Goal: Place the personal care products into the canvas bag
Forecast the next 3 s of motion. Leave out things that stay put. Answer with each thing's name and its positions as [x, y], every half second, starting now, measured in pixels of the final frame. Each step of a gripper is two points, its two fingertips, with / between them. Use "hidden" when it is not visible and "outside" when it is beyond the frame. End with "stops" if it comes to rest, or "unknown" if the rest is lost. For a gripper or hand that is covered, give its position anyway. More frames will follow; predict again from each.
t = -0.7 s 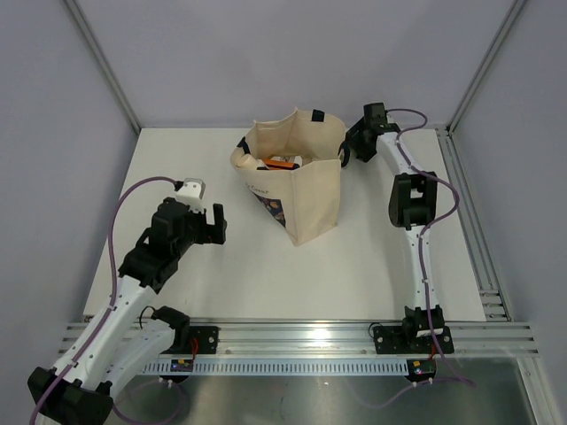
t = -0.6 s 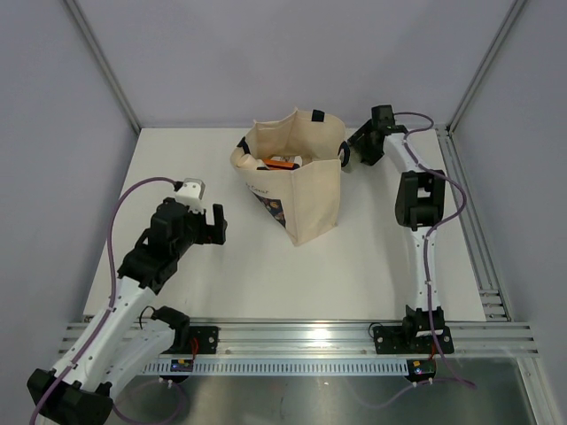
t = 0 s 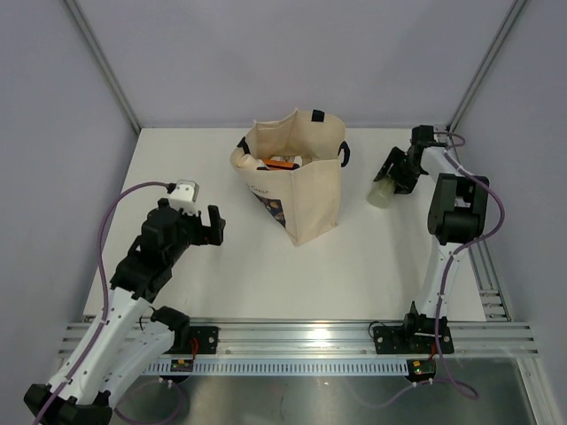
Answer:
pale green bottle with white cap: [385, 188] [390, 189] [380, 177] [327, 120] [300, 128] [310, 157] [312, 159]
robot's right gripper: [376, 181]/[392, 192] [383, 184]/[397, 195] [383, 174]/[395, 183] [329, 118]/[342, 114] [291, 146]/[306, 138] [305, 146]/[326, 130] [381, 164]/[415, 158]

